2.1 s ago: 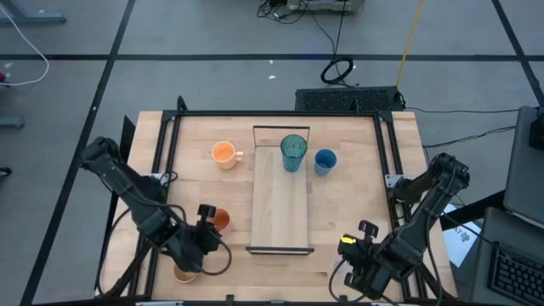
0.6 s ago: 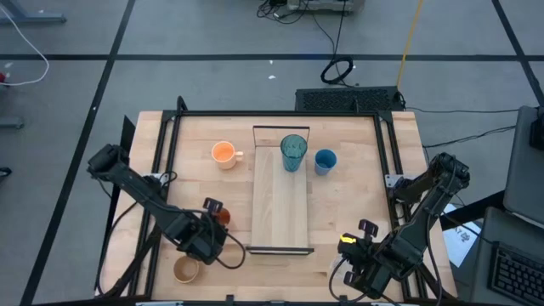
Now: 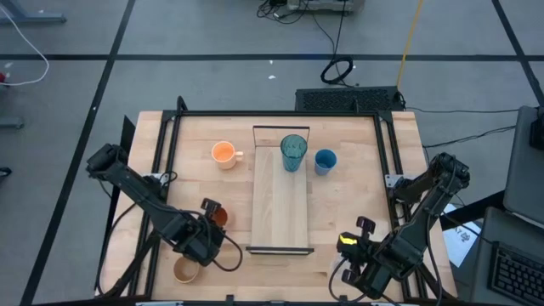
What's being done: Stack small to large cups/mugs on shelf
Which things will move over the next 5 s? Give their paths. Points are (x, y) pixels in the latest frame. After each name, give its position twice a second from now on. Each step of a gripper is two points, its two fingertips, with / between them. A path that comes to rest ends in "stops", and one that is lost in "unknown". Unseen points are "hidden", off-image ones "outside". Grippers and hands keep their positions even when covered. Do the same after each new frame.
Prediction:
terracotta plastic cup: (218, 218) (228, 215) (247, 212) (260, 199) (262, 190) (266, 190) (269, 195) (269, 193) (273, 194) (275, 195) (283, 194)
robot's left gripper: (214, 227)/(214, 227) (223, 226)/(222, 226) (237, 221)/(236, 222) (248, 206)/(247, 206) (249, 197)/(249, 197) (251, 197)/(251, 198) (254, 201)/(254, 201) (256, 198)/(255, 198) (266, 196)/(261, 202) (269, 193)/(263, 203) (266, 177)/(264, 189)
robot's right gripper: (341, 247)/(341, 247) (330, 242)/(330, 242) (319, 226)/(319, 226) (291, 205)/(291, 202) (280, 196)/(281, 185) (278, 203)/(280, 184) (276, 205)/(276, 184) (274, 204)/(275, 187) (276, 205)/(276, 187) (280, 206)/(281, 189) (285, 206)/(285, 188)

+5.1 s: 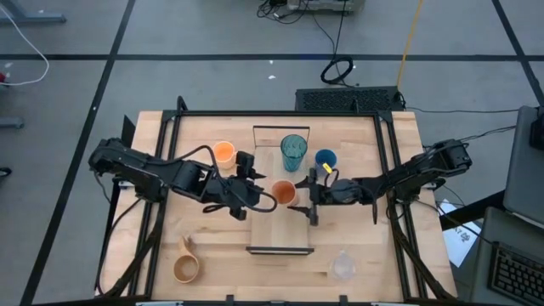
terracotta plastic cup: (285, 194) (291, 188) (291, 187) (290, 187) (291, 185) stops
robot's right gripper: (287, 204)/(288, 187) (292, 199)/(293, 183) (293, 199)/(295, 183) (290, 199)/(292, 183) (290, 196)/(292, 181) (290, 198)/(293, 180) (290, 198)/(293, 179) (293, 197)/(296, 179) (299, 200)/(301, 182) (308, 198)/(312, 181) (303, 190)/(305, 182)

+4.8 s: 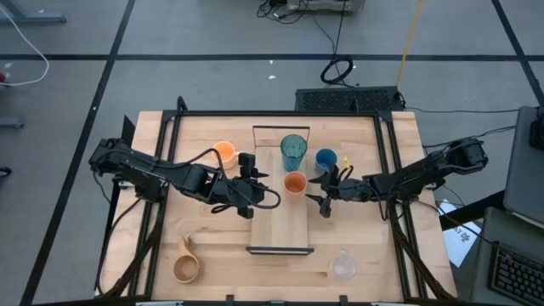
robot's left gripper: (268, 174)/(267, 186) (269, 174)/(268, 186) (269, 175)/(269, 186) (271, 176)/(271, 187) (268, 176)/(267, 187) (262, 181)/(263, 192) (270, 188)/(270, 192) (271, 184)/(271, 184) (274, 183)/(274, 183) (280, 188)/(280, 188) (281, 190)/(281, 190)
robot's right gripper: (305, 193)/(308, 181) (302, 184)/(304, 179) (301, 179)/(302, 176) (298, 178)/(299, 175) (297, 182)/(298, 179) (301, 185)/(302, 182) (314, 192)/(314, 189) stops

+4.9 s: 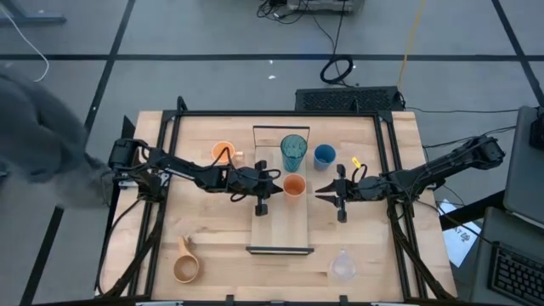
robot's left gripper: (281, 190)/(281, 190) (276, 188)/(276, 188) (267, 189)/(267, 190) (262, 188)/(262, 189) (260, 184)/(260, 186) (257, 180)/(257, 181) (252, 181)/(252, 182) (250, 186)/(250, 187) (249, 188)/(249, 189) (245, 187)/(245, 188) (245, 186)/(245, 187)
robot's right gripper: (315, 195)/(315, 192) (316, 194)/(316, 191) (319, 193)/(319, 190) (325, 192)/(326, 189) (328, 183)/(329, 180) (331, 179)/(332, 176) (332, 175)/(334, 170) (331, 175)/(335, 166) (330, 169)/(332, 158) stops

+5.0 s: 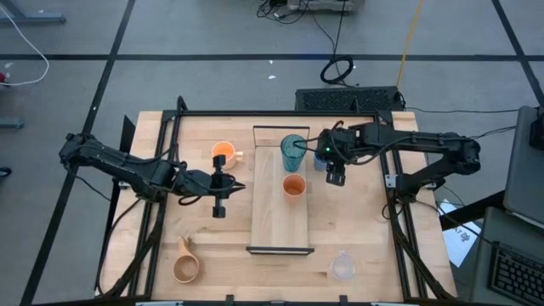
robot's left gripper: (245, 186)/(245, 187) (244, 186)/(244, 187) (244, 186)/(244, 187) (244, 186)/(244, 187) (240, 186)/(240, 187) (240, 186)/(240, 187) (240, 186)/(240, 187) (239, 193)/(239, 195) (227, 210)/(227, 211) (220, 219)/(220, 220) (221, 225)/(221, 227)
robot's right gripper: (327, 167)/(329, 156) (326, 167)/(329, 156) (326, 167)/(328, 156) (327, 167)/(328, 156) (327, 170)/(329, 159) (327, 191)/(329, 180) (332, 211)/(334, 199) (332, 219)/(335, 207) (323, 223)/(326, 210) (322, 231)/(324, 218) (321, 239)/(322, 226)

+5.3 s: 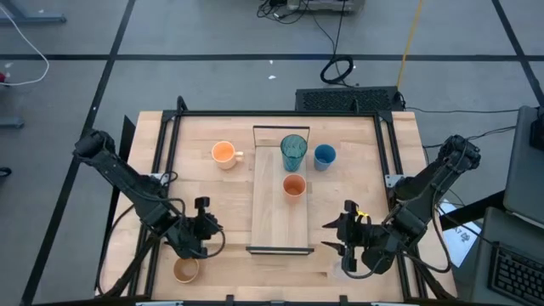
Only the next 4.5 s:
robot's right gripper: (322, 243)/(323, 228) (331, 238)/(334, 225) (344, 256)/(347, 244) (346, 266)/(349, 254) (341, 250)/(344, 238) (327, 202)/(331, 191) (326, 179)/(328, 168) (321, 169)/(322, 158) stops

